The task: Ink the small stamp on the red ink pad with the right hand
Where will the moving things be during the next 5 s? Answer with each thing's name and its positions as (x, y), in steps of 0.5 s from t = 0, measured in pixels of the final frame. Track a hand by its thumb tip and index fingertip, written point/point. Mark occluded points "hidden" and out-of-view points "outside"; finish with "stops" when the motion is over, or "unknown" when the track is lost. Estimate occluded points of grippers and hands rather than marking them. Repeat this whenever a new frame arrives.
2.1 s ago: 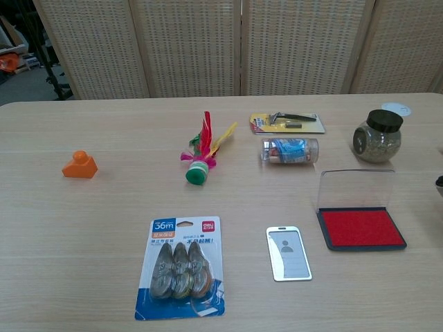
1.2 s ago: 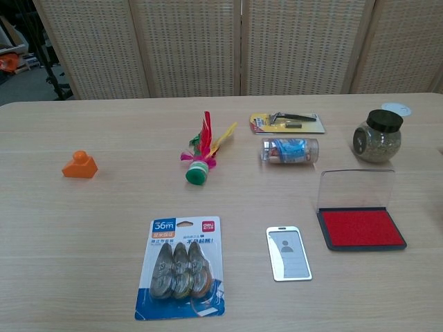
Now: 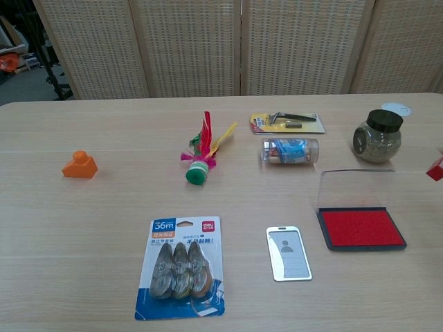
small white and red stamp: (442, 165) (385, 190) (373, 201) (380, 208) (377, 218) (375, 219) (377, 217) (394, 194) (418, 182) (429, 200) (435, 209)
right robot hand: outside (379, 195)/(366, 190) (385, 197)/(373, 192) (392, 204)/(380, 200) (387, 215)/(376, 210) (385, 217)/(373, 213) (388, 215)/(374, 210) (409, 192)/(395, 186) (432, 178)/(423, 171) (440, 193)/(437, 188) (442, 202)/(442, 197)

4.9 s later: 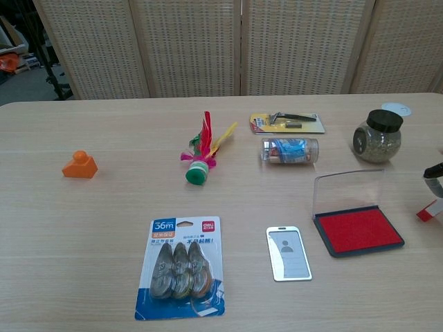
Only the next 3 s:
small white and red stamp: (435, 208) (437, 212) (438, 213) (441, 218) (442, 228) stops

